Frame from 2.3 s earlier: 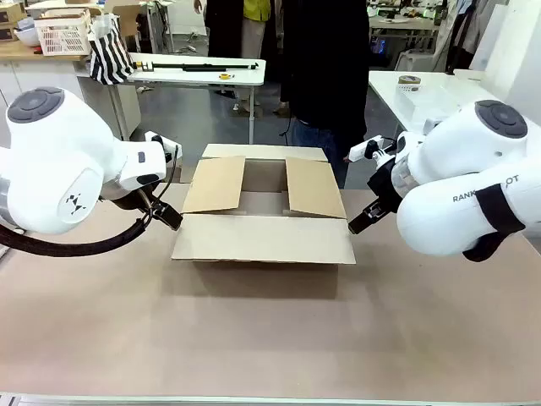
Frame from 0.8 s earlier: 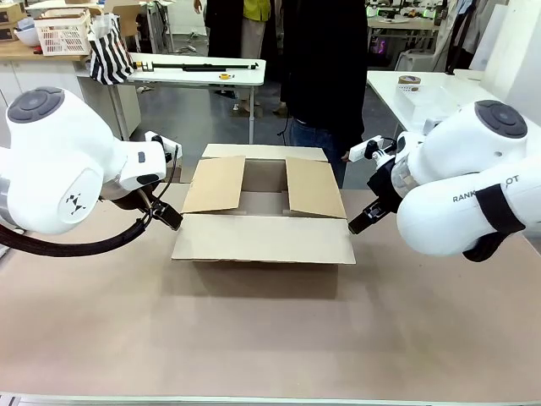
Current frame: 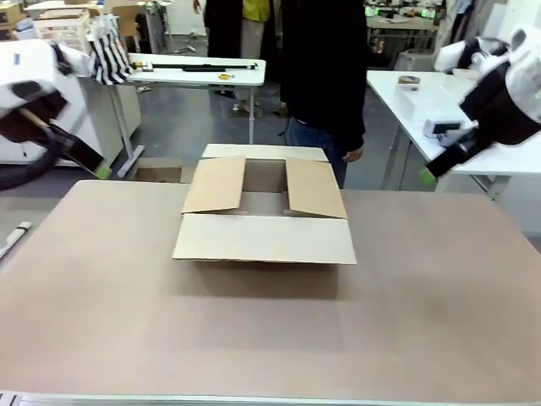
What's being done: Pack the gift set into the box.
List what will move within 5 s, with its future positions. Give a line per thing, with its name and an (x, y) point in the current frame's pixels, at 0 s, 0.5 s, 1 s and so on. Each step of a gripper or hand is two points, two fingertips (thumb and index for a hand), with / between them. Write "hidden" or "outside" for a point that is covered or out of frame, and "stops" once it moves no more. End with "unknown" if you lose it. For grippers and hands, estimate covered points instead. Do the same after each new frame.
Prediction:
white digital clock: (445, 128) (445, 128) (445, 128) (445, 128) (445, 128) (445, 127) (440, 80) (420, 96) (417, 96) hidden (415, 96)
grey CAMPUS pencil pouch: (470, 140) (470, 140) (470, 140) (470, 140) (470, 140) (470, 140) (470, 140) (470, 140) (470, 140) (470, 140) (477, 116)
hand on the left: (356, 156)/(346, 162) (356, 156)/(346, 162) (368, 147)/(358, 153) (397, 123)/(387, 132) (462, 81)/(458, 93) (456, 124)/(446, 133) (455, 72)/(445, 85) (426, 94)/(428, 101) (463, 98)/(469, 105) (468, 120)/(474, 128) (468, 111)/(472, 122)
robot's left gripper: (102, 176)/(67, 156) (118, 199)/(90, 181) (81, 123)/(85, 129) (52, 112)/(76, 144) (51, 106)/(72, 136) (156, 82)/(144, 114) (249, 161)/(216, 158) (255, 173)/(222, 168) (253, 184)/(212, 185) (268, 185)/(231, 175) (256, 184)/(225, 169)
robot's right gripper: (458, 158)/(423, 178) (449, 164)/(415, 172) (467, 145)/(461, 110) (463, 134)/(478, 85) (473, 134)/(487, 84) stops

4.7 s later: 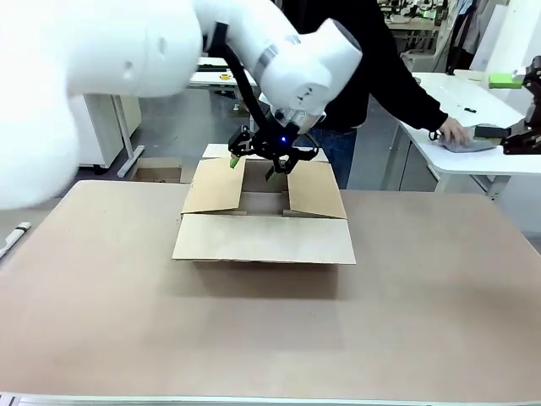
grey CAMPUS pencil pouch: (470, 140) (482, 100) (427, 55) (435, 68) (435, 97) (434, 103) (434, 103) hidden hidden (432, 101) (432, 101)
hand on the left: (462, 134)/(467, 143) (473, 96)/(476, 108) (435, 54)/(440, 59) (443, 67)/(442, 77) (442, 95)/(441, 103) (443, 103)/(440, 111) (444, 107)/(440, 116) (455, 109)/(453, 118) (468, 111)/(470, 119) outside outside
robot's left gripper: (268, 181)/(234, 167) (249, 192)/(219, 175) (240, 194)/(211, 175) (227, 173)/(197, 153) (200, 159)/(168, 138) (176, 155)/(137, 140) (171, 170)/(130, 170) (167, 172)/(128, 181) stops
robot's right gripper: (472, 133)/(487, 82) (472, 133)/(487, 82) (472, 133)/(487, 82) (472, 133)/(487, 82) (472, 133)/(487, 82) (472, 133)/(487, 82) (473, 133)/(487, 83) (473, 133)/(487, 83) (450, 129)/(452, 84) (345, 142)/(311, 132) (345, 150)/(310, 151)

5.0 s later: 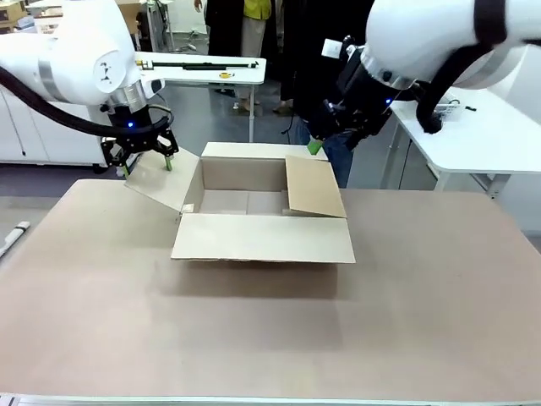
hand on the left: outside (440, 91)/(431, 101) outside outside outside outside outside (444, 92)/(437, 103) outside (345, 142)/(335, 149) (326, 145)/(318, 151)
robot's right gripper: (345, 150)/(310, 151) (359, 159)/(317, 159) (295, 187)/(258, 188) (315, 174)/(279, 182) (314, 184)/(279, 194) (334, 164)/(299, 177) (360, 147)/(322, 159) (384, 144)/(344, 154) (386, 152)/(345, 157) (397, 184)/(360, 175) (394, 190)/(359, 178)

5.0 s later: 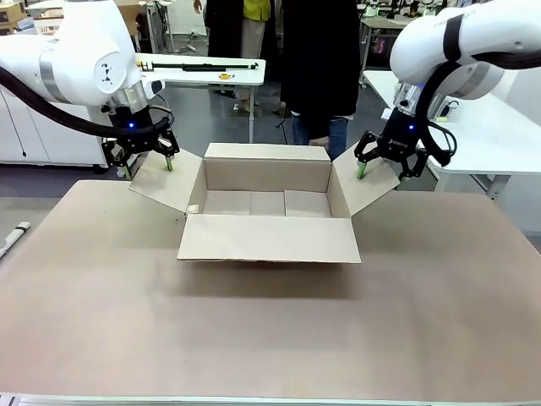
white perforated plastic basket: (429, 104) (425, 103) (420, 101) (390, 99) (345, 102) (300, 107) (277, 114) (270, 157) (268, 192) (266, 201) (266, 201)
white digital clock: hidden hidden hidden (366, 88) (341, 91) (308, 95) (295, 101) (292, 142) (289, 178) (287, 188) (287, 188)
grey CAMPUS pencil pouch: (432, 101) hidden hidden (384, 96) (346, 100) (301, 105) (281, 111) (275, 156) (273, 194) (271, 206) (271, 206)
hand on the left: (326, 145)/(318, 151) outside outside (361, 99)/(359, 113) (313, 100)/(312, 115) (259, 98)/(256, 113) (230, 101)/(221, 111) (218, 143)/(207, 147) (216, 178)/(204, 182) (216, 187)/(205, 191) outside
hand on the right: outside outside outside (375, 79)/(384, 81) (360, 84)/(370, 86) (335, 89)/(344, 93) (325, 96)/(334, 102) (325, 140)/(336, 146) (322, 178)/(334, 185) (319, 189)/(330, 197) outside

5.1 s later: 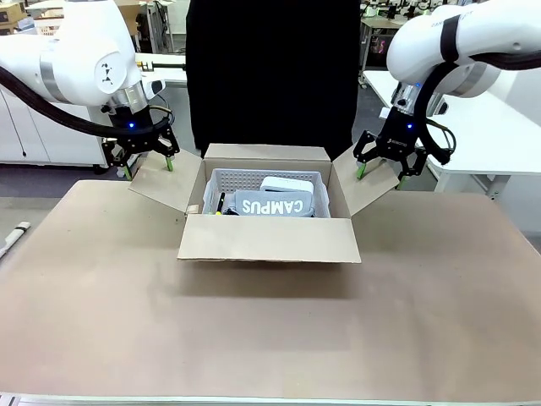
hand on the left: outside outside outside outside outside outside (181, 177)/(177, 181) (196, 173)/(189, 179) (211, 170)/(202, 176) (204, 181)/(191, 203) (200, 188)/(185, 220)
hand on the right: outside outside outside outside (347, 184)/(353, 188) (355, 180)/(360, 185) (363, 176)/(367, 181) (345, 175)/(350, 180) (327, 175)/(332, 179) (299, 166)/(313, 178) (276, 159)/(298, 178)
robot's left gripper: (170, 170)/(131, 177) (170, 170)/(131, 177) (170, 170)/(131, 177) (169, 169)/(131, 176) (154, 99)/(116, 116) (109, 64)/(104, 108) (118, 52)/(105, 93) stops
robot's right gripper: (395, 189)/(359, 178) (395, 189)/(359, 178) (395, 189)/(359, 178) (394, 189)/(359, 178) (412, 140)/(383, 114) (492, 118)/(491, 64) (490, 113)/(490, 58) stops

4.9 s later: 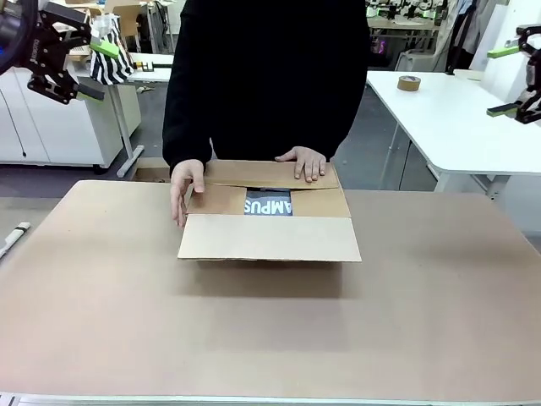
brown cardboard box: (269, 212) (269, 206) (268, 207) (265, 211) (287, 217) (271, 235) (264, 242) stops
hand on the left: (200, 190)/(182, 225) (202, 178)/(198, 200) (238, 183)/(232, 203) (242, 189)/(223, 214) (260, 160)/(251, 174) (254, 166)/(249, 177) (249, 170)/(245, 181) stops
hand on the right: (276, 159)/(298, 178) (277, 159)/(298, 178) (273, 159)/(297, 178) (290, 166)/(292, 178) (291, 156)/(302, 168) (293, 168)/(293, 180) (291, 172)/(289, 186) stops
robot's left gripper: (117, 56)/(104, 96) (117, 56)/(104, 96) (117, 56)/(104, 96) (117, 56)/(104, 96) (117, 56)/(104, 96) (117, 56)/(104, 96) (117, 56)/(104, 96) (117, 56)/(104, 96) (117, 56)/(104, 96) (186, 52)/(174, 72) (212, 72)/(211, 61)
robot's right gripper: (490, 113)/(490, 58) (490, 113)/(490, 58) (490, 113)/(490, 58) (490, 113)/(490, 58) (490, 113)/(490, 58) (490, 113)/(490, 58) (490, 113)/(490, 58) (490, 113)/(490, 58) (490, 113)/(490, 58) (419, 115)/(413, 75) (356, 110)/(340, 106)

